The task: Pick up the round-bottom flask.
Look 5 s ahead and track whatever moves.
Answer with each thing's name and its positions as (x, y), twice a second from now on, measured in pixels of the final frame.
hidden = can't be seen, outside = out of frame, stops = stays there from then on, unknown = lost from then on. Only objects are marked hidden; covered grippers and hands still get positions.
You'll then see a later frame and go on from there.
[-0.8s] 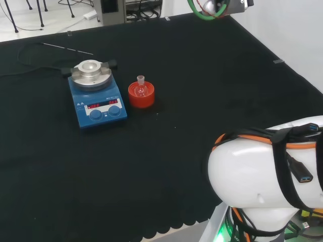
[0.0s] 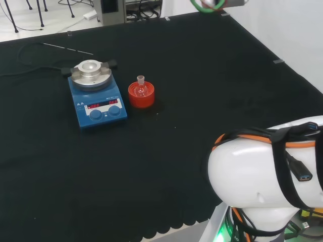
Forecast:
robot's hand: outside outside (185, 1) (178, 27) (173, 39) (165, 54) (158, 60) (153, 68) (150, 72) (147, 76) (145, 77)

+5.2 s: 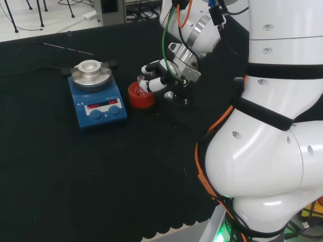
clear glass round-bottom flask: (141, 88) (141, 88) (141, 88) (141, 88) (141, 88) (141, 88) (141, 87) (141, 87) (141, 87) (140, 80) (140, 73)
robot's hand: (145, 76) (139, 77) (141, 77) (140, 78) (140, 80) (140, 81) (142, 80) (141, 80) (142, 82) (142, 76) (141, 68)

